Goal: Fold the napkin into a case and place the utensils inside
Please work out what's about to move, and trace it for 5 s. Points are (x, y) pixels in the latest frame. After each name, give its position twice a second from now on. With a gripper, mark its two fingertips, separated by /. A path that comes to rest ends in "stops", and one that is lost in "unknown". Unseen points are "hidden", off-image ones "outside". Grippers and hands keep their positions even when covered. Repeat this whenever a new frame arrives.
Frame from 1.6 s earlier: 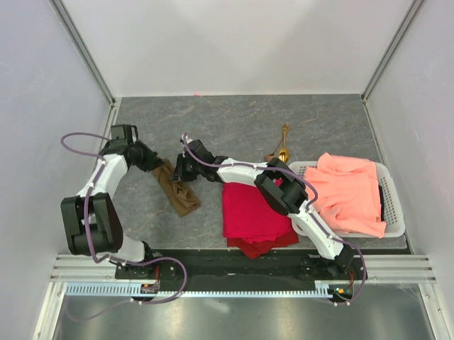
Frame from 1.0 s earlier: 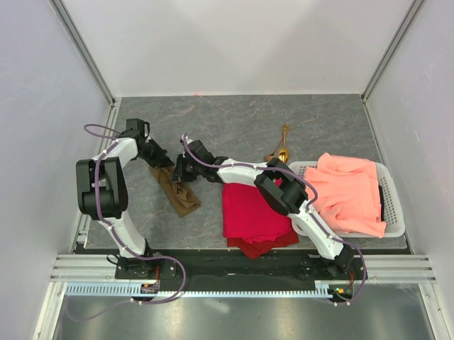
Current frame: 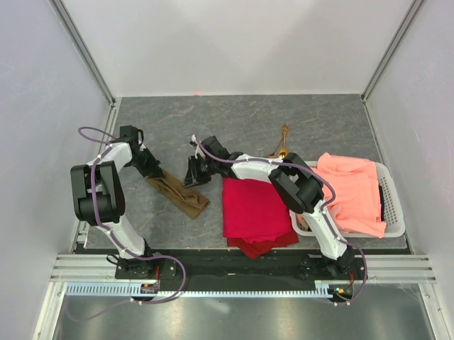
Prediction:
robot's left gripper: (164, 175)/(164, 175) (164, 171)/(164, 171) (162, 179)/(162, 179) (160, 182)/(160, 182) (159, 182)/(159, 182) (160, 182)/(160, 182) (159, 173)/(159, 173) (145, 174)/(146, 173) (144, 179)/(144, 179) (151, 184)/(151, 184) (150, 182)/(150, 182)
robot's right gripper: (184, 187)/(185, 187) (191, 197)/(192, 197) (189, 204)/(190, 204) (193, 208)/(194, 208) (195, 214)/(196, 214) (174, 195)/(175, 195) (177, 200)/(178, 200) (167, 187)/(170, 186) (160, 182)/(167, 179) (155, 182)/(161, 179) (156, 186)/(160, 182)

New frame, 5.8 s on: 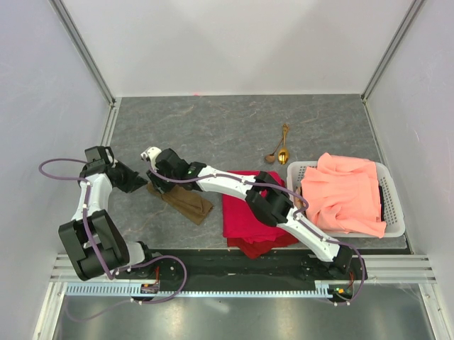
brown napkin: (182, 200) (183, 199) (192, 197) (196, 198) (196, 199) (196, 199) (197, 200) (198, 202) (198, 202) (194, 203) (191, 203)
robot's left gripper: (146, 181)/(146, 181) (146, 180)/(146, 180) (164, 183)/(165, 182) (166, 184)/(169, 182) (168, 183)/(171, 182) (166, 185)/(170, 183) (169, 183)/(169, 183) (170, 180)/(170, 180) (171, 180)/(171, 180) (169, 180)/(169, 180) (163, 183)/(164, 182)
robot's right gripper: (155, 189)/(159, 185) (159, 185)/(159, 185) (174, 171)/(174, 171) (174, 175)/(174, 175) (174, 174)/(174, 174) (175, 175)/(175, 175) (177, 177)/(177, 177) (177, 183)/(177, 183) (174, 185)/(174, 185) stops

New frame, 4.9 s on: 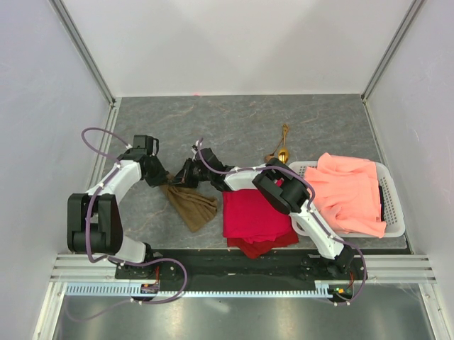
brown napkin: (191, 203) (190, 203) (189, 204) (189, 204) (190, 205) (191, 206) (185, 210) (178, 214) (175, 211) (173, 209) (175, 206)
robot's left gripper: (167, 182)/(167, 182) (156, 184)/(158, 182) (163, 185)/(166, 182) (161, 183)/(164, 181) (159, 184)/(162, 183) (163, 180)/(163, 180) (165, 184)/(165, 184) (160, 184)/(160, 184) (156, 187)/(159, 183) (148, 192)/(149, 191) (159, 202)/(159, 202)
robot's right gripper: (170, 184)/(170, 184) (170, 184)/(170, 184) (169, 186)/(169, 186) (169, 186)/(169, 186) (169, 186)/(169, 186) (167, 189)/(167, 189) (164, 192)/(164, 192) (159, 191)/(159, 191) (158, 189)/(158, 189) stops

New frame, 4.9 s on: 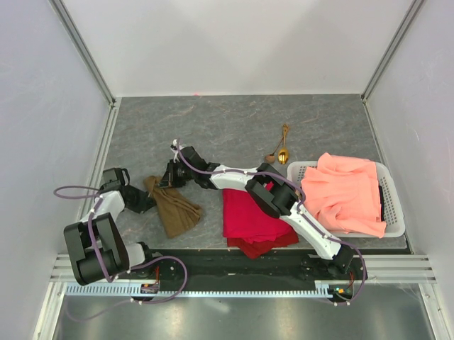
brown napkin: (173, 208) (180, 200) stops
robot's left gripper: (155, 203)/(155, 203) (165, 200)/(165, 200) (151, 189)/(152, 188) (140, 192)/(140, 192) (150, 195)/(150, 195) (151, 194)/(151, 194) (135, 177)/(138, 174) (148, 180)/(151, 178) (144, 183)/(146, 182) (149, 185)/(150, 185) (151, 185)/(151, 185)
robot's right gripper: (159, 187)/(159, 187) (156, 184)/(156, 184) (156, 186)/(156, 186) (157, 187)/(157, 187) (153, 188)/(153, 188) (148, 188)/(148, 188) (149, 190)/(152, 190) (153, 191)/(153, 191) stops

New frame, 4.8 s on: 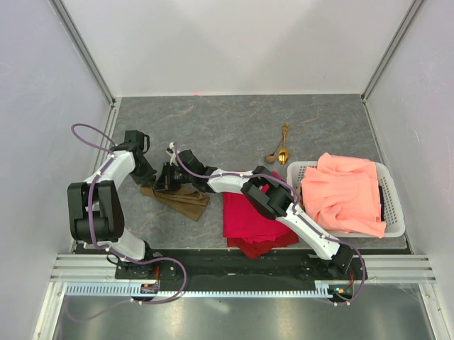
brown napkin: (179, 199) (179, 199) (184, 199) (187, 199) (188, 200) (188, 201) (189, 201) (189, 199) (189, 193) stops
robot's left gripper: (150, 185)/(152, 183) (153, 183)/(153, 183) (160, 185)/(160, 185) (161, 187)/(161, 187) (162, 187)/(162, 187) (157, 181)/(166, 174) (166, 202)/(166, 202) (174, 207)/(174, 207) (176, 194)/(176, 194) (188, 203)/(188, 203) (188, 204)/(188, 204)
robot's right gripper: (153, 191)/(153, 191) (154, 191)/(154, 191) (160, 191)/(163, 191) (167, 190)/(171, 190) (171, 192)/(171, 192) (171, 193)/(171, 193) (174, 191)/(175, 191) (197, 172)/(199, 172) (208, 187)/(210, 186) (198, 189)/(206, 183) (198, 202)/(203, 195)

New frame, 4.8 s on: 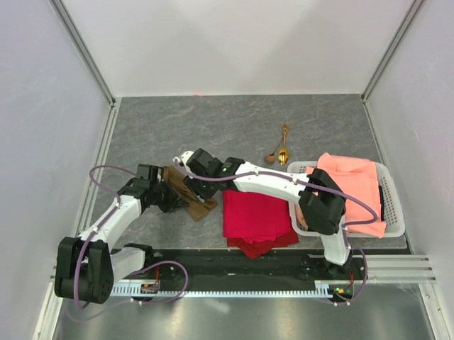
robot's left gripper: (188, 204)/(188, 204) (187, 204)/(187, 204) (184, 205)/(184, 205) (183, 204)/(183, 204) (185, 202)/(185, 202) (186, 209)/(186, 209) (187, 209)/(187, 209) (182, 203)/(182, 203) (179, 186)/(179, 186) (177, 194)/(177, 194) (176, 193)/(176, 193)
robot's right gripper: (198, 198)/(203, 192) (200, 205)/(206, 197) (201, 202)/(207, 194) (202, 205)/(207, 196) (203, 203)/(205, 201) (199, 202)/(199, 202) (191, 208)/(191, 208) (192, 212)/(192, 212) (190, 213)/(191, 212) (187, 211)/(194, 206) (180, 195)/(182, 194)

